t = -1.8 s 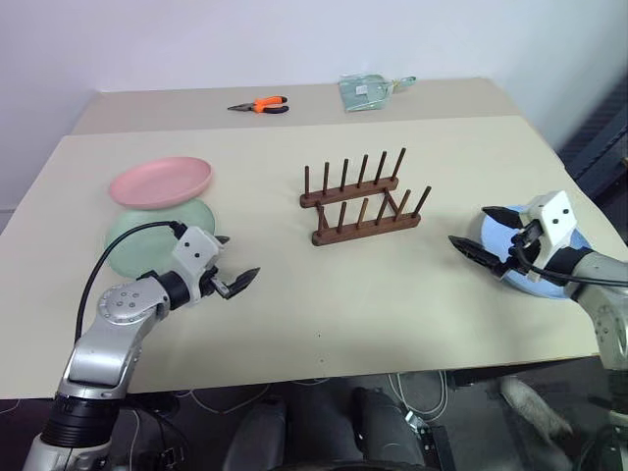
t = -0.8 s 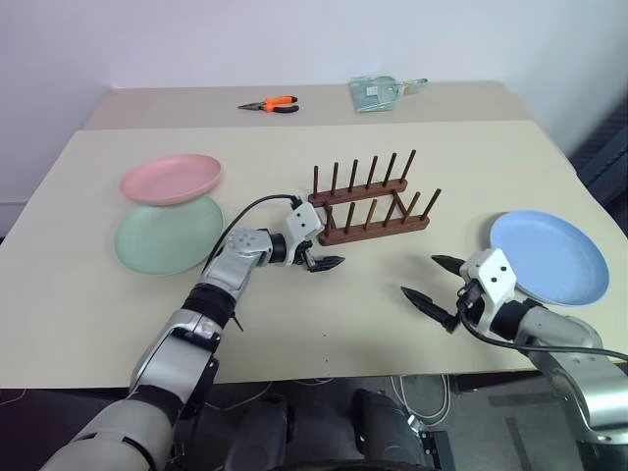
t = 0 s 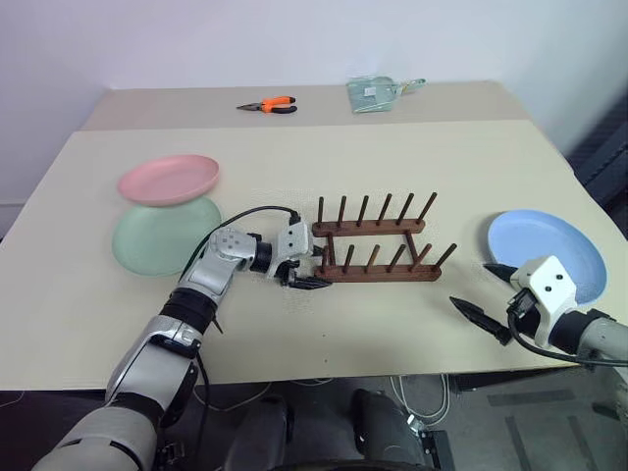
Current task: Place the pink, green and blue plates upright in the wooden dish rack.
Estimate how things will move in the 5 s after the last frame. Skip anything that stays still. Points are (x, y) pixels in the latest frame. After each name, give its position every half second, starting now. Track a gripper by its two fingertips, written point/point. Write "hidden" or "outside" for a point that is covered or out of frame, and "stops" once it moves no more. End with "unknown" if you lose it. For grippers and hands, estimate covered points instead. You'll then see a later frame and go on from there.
wooden dish rack: (378, 245) (377, 238) (371, 221) (367, 207) stops
pink plate: (169, 180) (170, 180) (167, 183) (164, 183) (168, 180) (168, 178) (260, 101) (320, 86) (366, 91) (384, 96) (404, 110)
left gripper: (326, 252)/(333, 284) (336, 280)/(340, 297) (332, 269)/(336, 276) (261, 198)/(280, 196) (155, 154)/(180, 143) (149, 196)/(148, 188) (217, 141)/(216, 135) (261, 124)/(260, 119) (296, 121)/(296, 115) (298, 152)/(305, 158) (299, 199)/(315, 222)
right gripper: (483, 265)/(449, 297) (435, 267)/(423, 279) (413, 252)/(409, 256) (400, 232)/(390, 248) (383, 228)/(365, 259) (381, 229)/(362, 259) (383, 158)/(358, 207) (369, 152)/(356, 187) (351, 167)/(355, 178) (373, 145)/(376, 154) (399, 124)/(399, 130)

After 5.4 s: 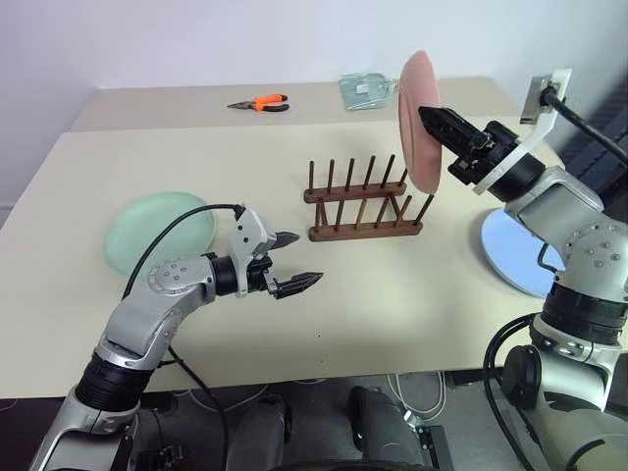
pink plate: (420, 122) (425, 128) (426, 131) (428, 150) (426, 165) stops
green plate: (159, 235) (159, 235) (159, 235) (159, 235) (155, 238) (160, 235) (207, 194) (276, 129) (321, 121) (367, 113) (403, 106)
left gripper: (300, 236)/(324, 274) (301, 239)/(324, 277) (302, 241)/(325, 279) (301, 244)/(324, 282) (216, 210)/(249, 220) (153, 228)/(167, 220) (176, 208)/(173, 200) (221, 127)/(220, 120) (254, 138)/(258, 139) (274, 195)/(290, 215) (291, 240)/(318, 277)
right gripper: (420, 107)/(418, 110) (431, 108)/(429, 110) (440, 106)/(437, 109) (442, 106)/(439, 109) (467, 72)/(436, 103) (395, 122)/(364, 176) (326, 167)/(313, 223) (311, 164)/(307, 218) (326, 157)/(324, 191) (373, 135)/(370, 152) (412, 113)/(409, 116)

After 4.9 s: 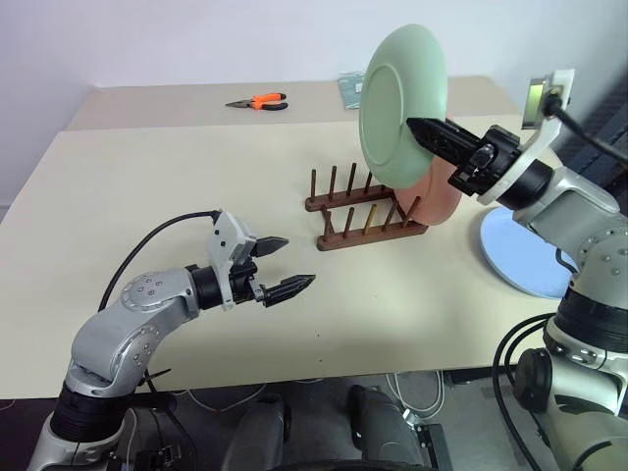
green plate: (403, 106) (396, 136) (387, 173) (383, 173) (383, 172) (386, 173) (389, 174) (384, 173) stops
blue plate: (538, 252) (539, 252) (540, 252) (539, 248) (548, 238) (441, 98) (323, 103) (329, 147) (324, 180) (306, 202) (298, 213)
left gripper: (289, 240)/(316, 277) (291, 237)/(318, 273) (291, 234)/(319, 269) (301, 236)/(326, 273) (302, 239)/(327, 277) (294, 236)/(320, 271) (288, 233)/(315, 267) (287, 231)/(314, 264) (281, 226)/(309, 258) (264, 217)/(294, 244) (247, 214)/(277, 238)
right gripper: (410, 118)/(406, 121) (429, 102)/(414, 115) (450, 89)/(421, 114) (530, 220)/(496, 244) (510, 238)/(504, 244) (420, 98)/(416, 103) (325, 78)/(321, 81) (337, 95)/(332, 97) (342, 106)/(332, 113) (340, 128)/(318, 144) (332, 193)/(314, 208)

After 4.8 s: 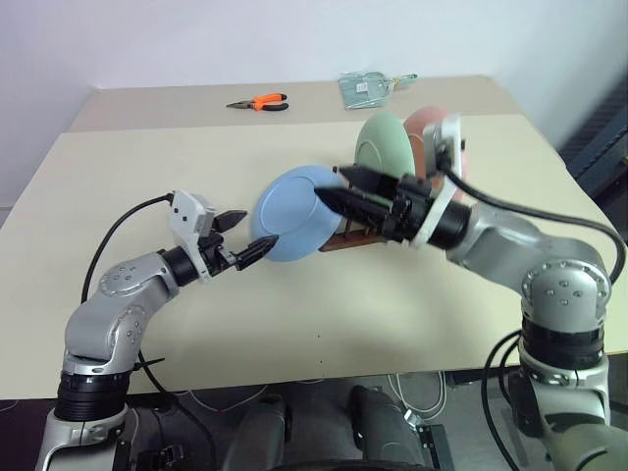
pink plate: (430, 166) (428, 166) (428, 166) (430, 166) (431, 166) (431, 166) (432, 166) (432, 166) (436, 167) (440, 169) (443, 169)
green plate: (385, 173) (384, 173) (384, 173) (385, 173) (387, 173) (388, 173) (388, 173) (391, 172) (409, 175) (416, 175) (414, 175)
blue plate: (298, 213) (297, 213) (304, 205) (306, 201) (306, 134) (338, 100) (344, 135) (346, 172) (344, 180) (348, 180) (350, 180)
left gripper: (248, 212)/(279, 236) (245, 218)/(275, 241) (248, 221)/(278, 245) (247, 223)/(278, 246) (240, 222)/(270, 245) (252, 233)/(281, 257) (264, 237)/(293, 264) (268, 238)/(297, 266) (271, 238)/(299, 266) (287, 244)/(312, 274) (329, 258)/(350, 301)
right gripper: (337, 169)/(314, 189) (324, 230)/(314, 237) (312, 234)/(306, 237) (301, 229)/(296, 232) (315, 189)/(310, 193) (354, 162)/(349, 166) (359, 182)/(354, 185) (359, 184)/(355, 206) (398, 148)/(386, 194) (453, 200)/(446, 213) (435, 218)/(432, 224)

